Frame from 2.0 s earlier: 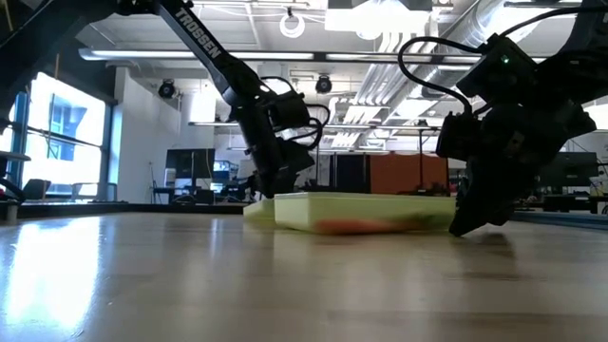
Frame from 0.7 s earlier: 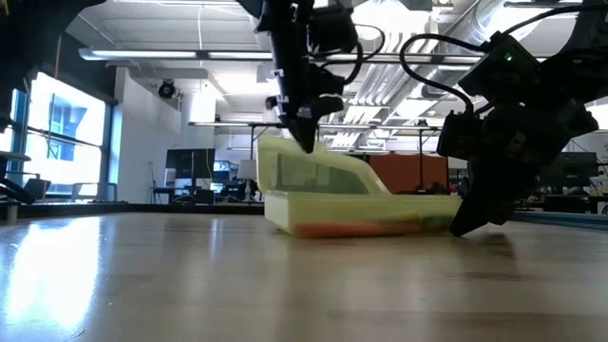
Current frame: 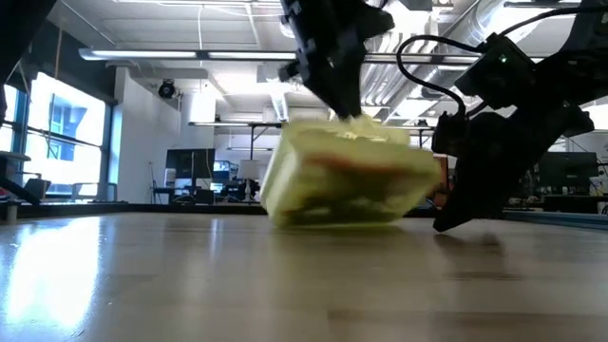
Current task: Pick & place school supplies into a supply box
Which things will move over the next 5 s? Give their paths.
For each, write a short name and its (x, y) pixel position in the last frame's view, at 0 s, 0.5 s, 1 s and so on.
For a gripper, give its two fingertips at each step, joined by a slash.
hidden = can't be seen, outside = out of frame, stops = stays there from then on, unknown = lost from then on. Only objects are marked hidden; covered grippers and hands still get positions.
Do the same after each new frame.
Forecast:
translucent yellow supply box: (348, 175) (341, 182) (334, 189) (327, 196) (328, 205) (329, 205) (330, 205) (330, 205) (337, 205) (331, 205) (327, 205)
robot's left gripper: (343, 123)/(355, 121) (381, 98)/(403, 89) (345, 113)/(356, 113) (311, 157)/(315, 157) (311, 189)/(313, 189) (321, 165)/(329, 165) (291, 164)/(292, 165) (279, 189)/(280, 189) (302, 198)/(302, 198) (275, 191)/(281, 193) (231, 84)/(234, 86)
robot's right gripper: (436, 228)/(436, 228) (439, 229)/(439, 229) (434, 193)/(434, 193) (423, 159)/(423, 159) (403, 122)/(403, 122) (396, 148)/(396, 148) (390, 180)/(390, 180) (378, 211)/(378, 211) (377, 212)/(377, 212) (383, 206)/(383, 206) (422, 89)/(422, 89)

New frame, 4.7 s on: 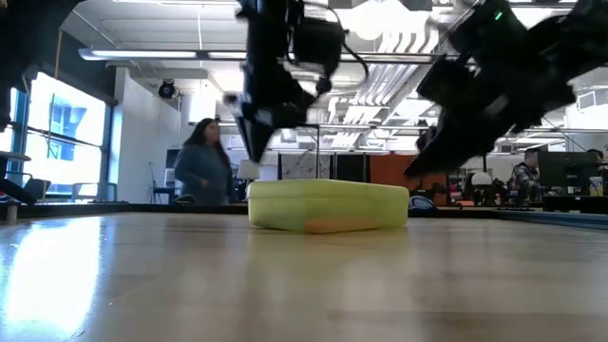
robot's left gripper: (258, 165)/(262, 167) (207, 37)/(210, 37) (191, 60)/(191, 59) (172, 77)/(171, 76) (169, 93)/(168, 92) (166, 110)/(165, 109) stops
robot's right gripper: (401, 180)/(401, 180) (457, 35)/(457, 35) (491, 48)/(491, 48) (488, 53)/(488, 53) (497, 47)/(497, 47) (488, 44)/(488, 44) (487, 76)/(487, 76) stops

